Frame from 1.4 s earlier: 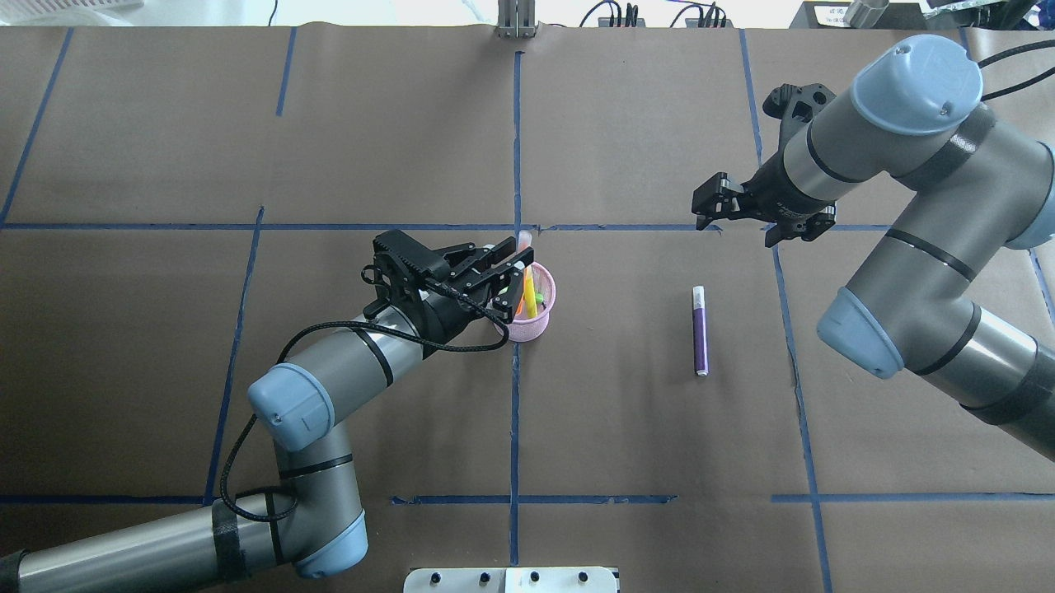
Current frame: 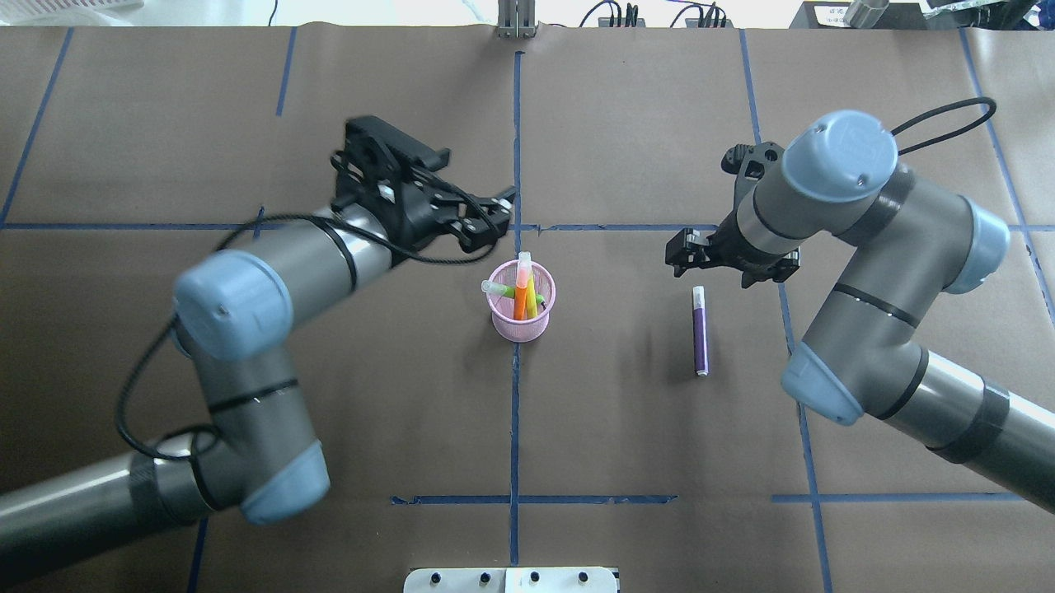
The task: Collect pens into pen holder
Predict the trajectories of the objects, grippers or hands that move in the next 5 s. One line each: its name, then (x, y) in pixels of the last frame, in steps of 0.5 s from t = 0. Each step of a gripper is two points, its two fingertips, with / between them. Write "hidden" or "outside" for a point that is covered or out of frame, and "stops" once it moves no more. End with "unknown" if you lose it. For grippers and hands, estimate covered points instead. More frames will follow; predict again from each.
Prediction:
purple pen: (701, 331) (701, 331) (701, 331) (701, 331) (702, 331) (693, 319) (665, 264) (596, 219) (556, 222) (540, 243) (530, 255)
robot's left gripper: (449, 157)/(509, 193) (316, 119)/(370, 142) (213, 104)/(265, 120) (170, 113)/(220, 134) (160, 118)/(210, 140) (159, 118)/(208, 141) (145, 120)/(195, 143) (123, 124)/(173, 152) (118, 132)/(169, 159) stops
robot's right gripper: (679, 271)/(741, 281) (677, 289)/(737, 297) (678, 301)/(738, 307) (678, 307)/(732, 312) (684, 309)/(720, 312) (691, 308)/(703, 309) (656, 236)/(668, 238) (588, 155)/(600, 156) (539, 209)/(551, 206) (527, 219)/(540, 215) (518, 232)/(530, 228)

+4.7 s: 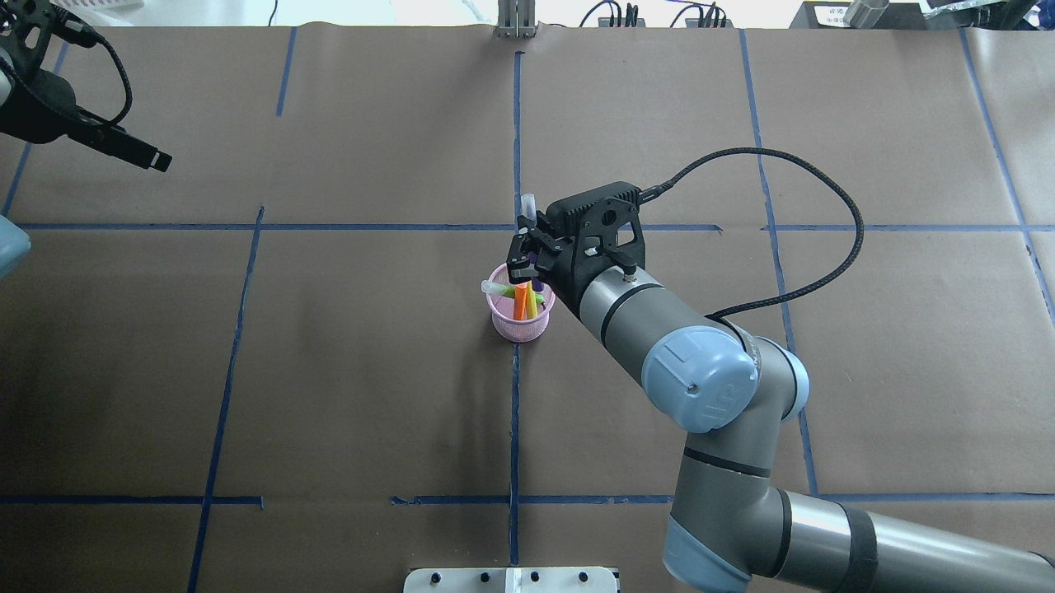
purple pen: (532, 245) (528, 263) (531, 275) (535, 286) (537, 295) stops
robot's left gripper: (116, 137)/(166, 163) (116, 138)/(166, 164) (115, 140)/(166, 165) (112, 136)/(162, 163) (44, 114)/(99, 140) outside outside outside outside outside outside
robot's right gripper: (522, 222)/(534, 218) (517, 242)/(529, 238) (499, 251)/(529, 241) (473, 241)/(539, 220) (572, 194)/(632, 179) (789, 190)/(852, 181) (1034, 215)/outside outside outside outside outside

